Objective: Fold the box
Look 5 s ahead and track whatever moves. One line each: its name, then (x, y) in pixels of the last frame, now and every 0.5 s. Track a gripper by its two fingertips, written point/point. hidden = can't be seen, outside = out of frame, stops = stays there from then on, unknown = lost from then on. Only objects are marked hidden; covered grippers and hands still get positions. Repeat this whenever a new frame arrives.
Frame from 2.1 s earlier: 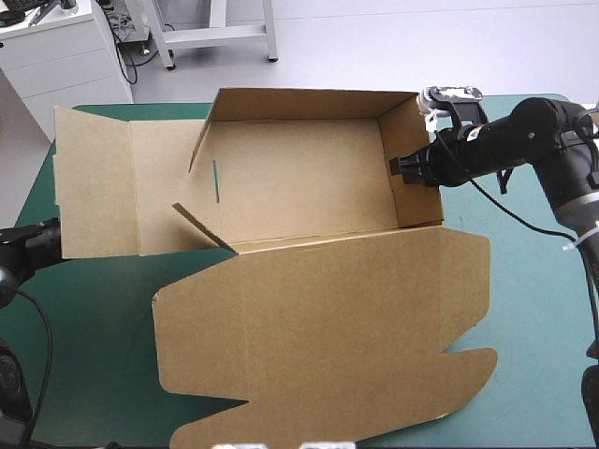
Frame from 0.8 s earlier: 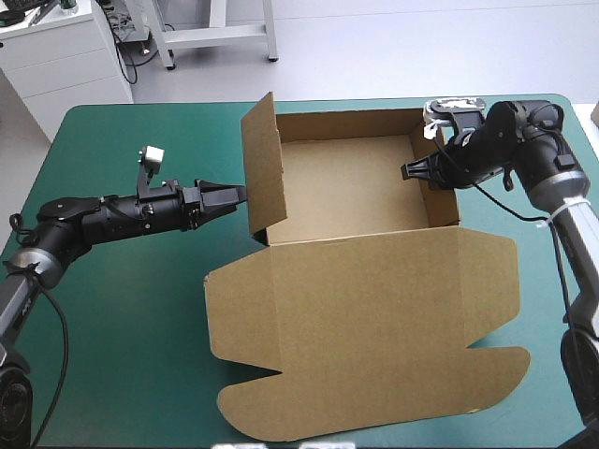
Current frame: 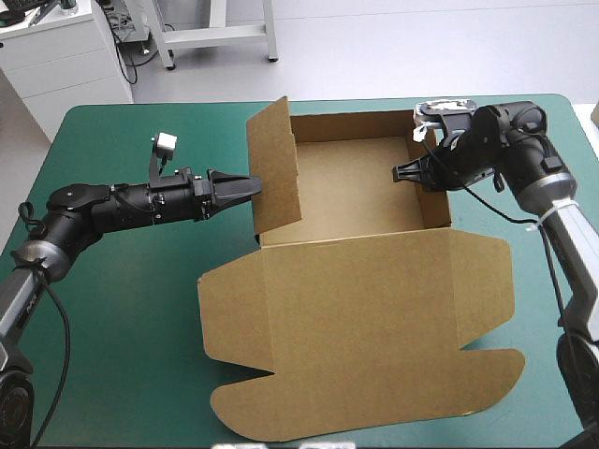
brown cardboard box: (357, 280) (352, 281) (331, 288) (313, 289) (305, 287) (311, 291) (312, 291) (313, 291) (322, 299) (330, 307) (332, 306)
left gripper: (260, 182)/(260, 188) (260, 191)/(260, 197) (251, 200)/(251, 206) (239, 206)/(239, 211) (232, 194)/(232, 198) (231, 203)/(230, 207) (225, 205)/(222, 208) (220, 208)/(215, 210) (235, 215)/(230, 216) (250, 223)/(245, 223) (255, 226)/(239, 226)
right gripper: (421, 186)/(427, 188) (411, 185)/(416, 187) (389, 190)/(395, 191) (379, 194)/(384, 195) (373, 195)/(379, 196) (372, 199)/(377, 199) (375, 199)/(381, 199) (379, 201)/(385, 201) (387, 211)/(393, 211) (395, 222)/(400, 221) (387, 223)/(405, 221)

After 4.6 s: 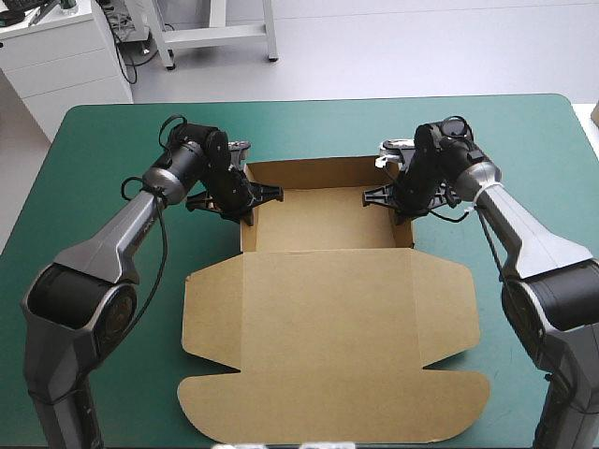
brown cardboard box: (331, 308) (332, 305) (332, 303) (333, 303) (333, 303) (333, 303) (333, 303) (333, 303) (333, 302) (332, 298) (341, 285)
left gripper: (253, 224)/(247, 224) (255, 227)/(238, 226) (257, 230)/(229, 229) (259, 207)/(224, 206) (256, 169)/(221, 169) (225, 156)/(201, 166) (166, 210)/(160, 232) (139, 283)/(151, 310) (119, 313)/(137, 357) stops
right gripper: (396, 224)/(402, 223) (386, 223)/(405, 221) (376, 223)/(409, 220) (376, 205)/(416, 202) (382, 178)/(425, 176) (384, 172)/(426, 167) (381, 185)/(425, 180) (369, 206)/(412, 202) (374, 220)/(410, 215) (387, 212)/(393, 210) (394, 200)/(401, 198)

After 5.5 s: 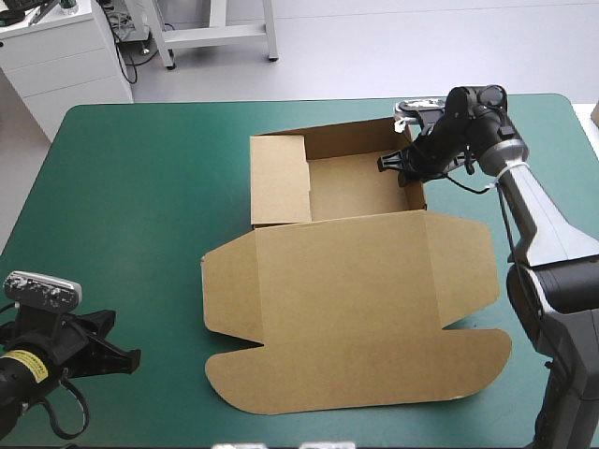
brown cardboard box: (350, 272) (350, 295) (351, 298) (351, 298) (351, 298) (351, 298) (351, 298) (370, 276) (403, 236) (526, 241) (543, 250)
right gripper: (402, 186)/(408, 184) (396, 208)/(409, 206) (381, 208)/(425, 205) (389, 196)/(433, 191) (397, 183)/(440, 178) (397, 185)/(441, 179) (384, 209)/(431, 205) (413, 185)/(430, 182) (451, 141)/(457, 140) (588, 153)/(589, 155) (597, 179)/(597, 183)

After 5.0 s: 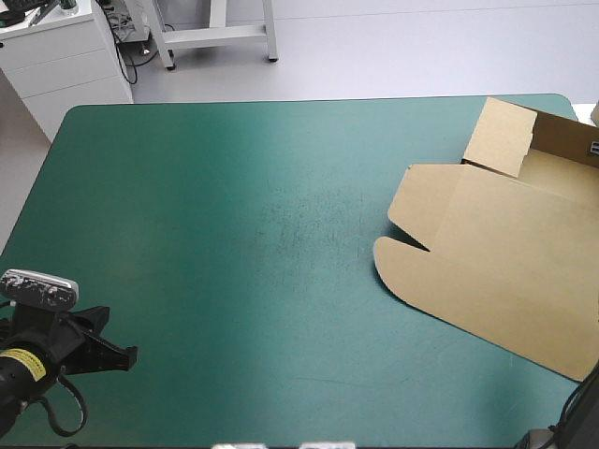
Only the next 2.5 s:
left gripper: (109, 308)/(131, 352) (110, 309)/(132, 353) (107, 310)/(130, 354) (85, 340)/(108, 401) (84, 357)/(104, 424) (89, 359)/(111, 428)
right gripper: (597, 180)/(597, 183) (597, 160)/(597, 171) (595, 169)/(597, 151) (492, 316)/(503, 263) (470, 391)/(488, 322) (473, 404)/(495, 335)

